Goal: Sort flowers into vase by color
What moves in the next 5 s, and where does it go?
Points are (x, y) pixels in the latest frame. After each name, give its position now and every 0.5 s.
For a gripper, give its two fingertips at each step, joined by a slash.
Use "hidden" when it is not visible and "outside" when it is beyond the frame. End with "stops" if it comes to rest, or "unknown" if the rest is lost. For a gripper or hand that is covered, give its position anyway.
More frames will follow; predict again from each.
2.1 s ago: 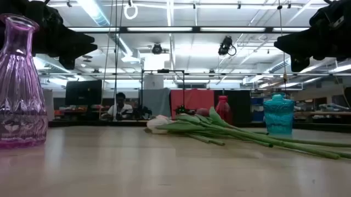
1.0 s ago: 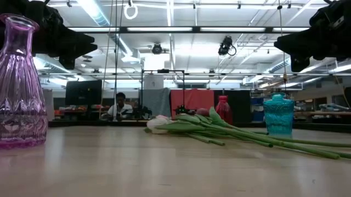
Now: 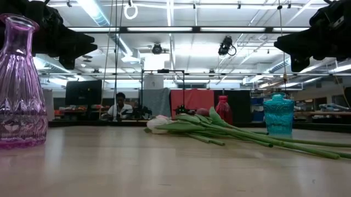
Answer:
red tulip: (201, 121) (201, 121) (201, 121) (201, 121) (201, 121) (201, 121) (201, 121) (201, 121) (202, 123) (210, 103) (223, 68)
red tulip: (225, 130) (225, 130) (225, 130) (225, 130) (225, 130) (225, 130) (225, 130) (225, 130) (222, 130) (210, 129) (191, 126)
white tulip: (241, 135) (241, 135) (241, 135) (241, 135) (241, 135) (241, 135) (241, 135) (241, 135) (238, 135) (215, 133) (181, 130)
robot's left gripper: (97, 48)/(94, 41) (97, 45)/(94, 38) (93, 16)/(88, 6) (97, 25)/(96, 15) (147, 35)/(150, 26) (194, 56)/(202, 45) (218, 107)/(232, 98) (216, 115)/(233, 106) (216, 131)/(234, 123) (221, 130)/(222, 130) (230, 62)/(232, 61)
robot's right gripper: (278, 41)/(274, 45) (278, 41)/(274, 45) (278, 41)/(274, 45) (280, 23)/(276, 28) (285, 11)/(281, 17) (278, 27)/(276, 31) (278, 20)/(274, 25) stops

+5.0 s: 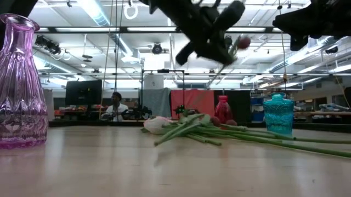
red tulip: (223, 68) (233, 45) (223, 46) (220, 53) (220, 63) (218, 73) (216, 83) (216, 83) (216, 83) (216, 83) hidden
robot's left gripper: (230, 62)/(232, 61) (237, 35)/(237, 35) (222, 31)/(223, 30) (221, 43)/(222, 43) (226, 58)/(227, 57) (218, 74)/(224, 71) (202, 87)/(212, 84) (220, 96)/(230, 92) (239, 113)/(245, 111) (241, 117)/(253, 115) (238, 133)/(255, 132)
robot's right gripper: (275, 19)/(273, 23) (280, 14)/(277, 18) (279, 15)/(276, 19) (279, 15)/(276, 19) (279, 15)/(276, 19) (279, 16)/(276, 20) (279, 16)/(276, 20) (278, 14)/(275, 19) (276, 17)/(273, 21) stops

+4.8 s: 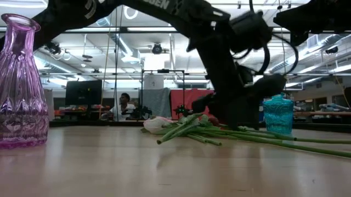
red tulip: (215, 127) (228, 129) (217, 97) (215, 75) (227, 68) (228, 52) (225, 38) (228, 39) (230, 49) (235, 70) (234, 77)
red tulip: (191, 126) (190, 126) (182, 125) stops
white tulip: (182, 130) (181, 130) (168, 129) stops
white tulip: (253, 139) (253, 139) (242, 142) stops
pink tulip: (240, 132) (240, 132) (231, 133) stops
robot's left gripper: (238, 132)/(257, 130) (236, 133)/(238, 134) (218, 95)/(219, 95) (221, 74)/(221, 74) (238, 71)/(238, 71) (228, 41)/(228, 41) (224, 27)/(224, 27) (232, 28)/(232, 28) (232, 44)/(232, 44) (236, 66)/(237, 66) (235, 75)/(237, 75)
robot's right gripper: (276, 17)/(273, 21) (276, 17)/(273, 21) (277, 17)/(274, 21) (281, 19)/(277, 24) (300, 7)/(292, 13) (291, 11)/(285, 16) (285, 7)/(280, 11) outside/(279, 4) outside/(279, 4) (282, 2)/(278, 6) (282, 3)/(278, 7)

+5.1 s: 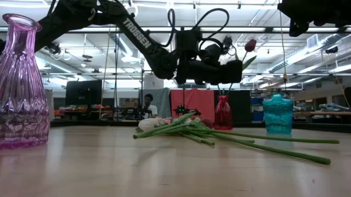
red tulip: (182, 125) (182, 125) (182, 125) (182, 126) (177, 123) (218, 61) (224, 32) (226, 38) (226, 51) (231, 69) (233, 76)
white tulip: (168, 129) (168, 129) (168, 129) (167, 129) (137, 124) (134, 125) stops
white tulip: (242, 142) (242, 142) (242, 142) (242, 142) (216, 140) stops
white tulip: (169, 130) (169, 130) (169, 130) (169, 130) (160, 129) stops
pink tulip: (231, 133) (231, 133) (231, 133) (231, 133) (216, 132) stops
pink tulip: (181, 131) (181, 131) (181, 131) (181, 131) (173, 130) stops
robot's left gripper: (234, 77)/(238, 77) (222, 83)/(230, 83) (201, 109)/(209, 109) (201, 123)/(207, 123) (206, 126)/(206, 126) (241, 34)/(242, 34) outside (229, 5)/(229, 5) (232, 22)/(233, 22) (233, 48)/(235, 47) (216, 80)/(223, 79)
robot's right gripper: (282, 3)/(278, 7) (282, 7)/(277, 11) (280, 9)/(276, 13) (279, 10)/(275, 14) (278, 10)/(274, 14) (279, 9)/(275, 13) (279, 11)/(275, 15) stops

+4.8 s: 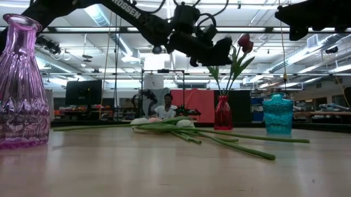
white tulip: (134, 125) (134, 125) (134, 125) (133, 125) (148, 105) (173, 36) (93, 14) (38, 2) (23, 7) (19, 12) (19, 15)
purple glass vase: (19, 85) (19, 85) (19, 85) (19, 85) (19, 85) (19, 85) (19, 85) (19, 85) (19, 85) (16, 85) (8, 84)
robot's left gripper: (226, 64)/(232, 63) (182, 108)/(190, 108) (156, 115)/(164, 116) (153, 124)/(158, 126) (168, 101)/(169, 101) (208, 0)/outside outside outside outside outside outside

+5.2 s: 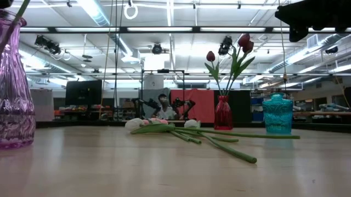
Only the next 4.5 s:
white tulip: (212, 140) (212, 140) (212, 140) (212, 140) (212, 140) (211, 140) (211, 140) (213, 140) (198, 132) (171, 120)
white tulip: (157, 129) (157, 129) (157, 129) (157, 129) (157, 129) (157, 129) (157, 129) (157, 129) (152, 129) (144, 128)
pink tulip: (212, 131) (212, 131) (212, 131) (212, 131) (212, 131) (213, 131) (213, 131) (213, 132) (211, 125) (208, 113)
pink tulip: (171, 130) (171, 130) (171, 130) (171, 130) (171, 130) (171, 130) (171, 130) (170, 130) (166, 130) (158, 130)
robot's left gripper: outside (75, 37)/(76, 35) (101, 84)/(103, 86) (143, 102)/(144, 102) (186, 117)/(188, 117) (186, 127)/(192, 127) (191, 130)/(203, 127) (187, 132)/(200, 130) (180, 134)/(192, 133) (198, 121)/(199, 121)

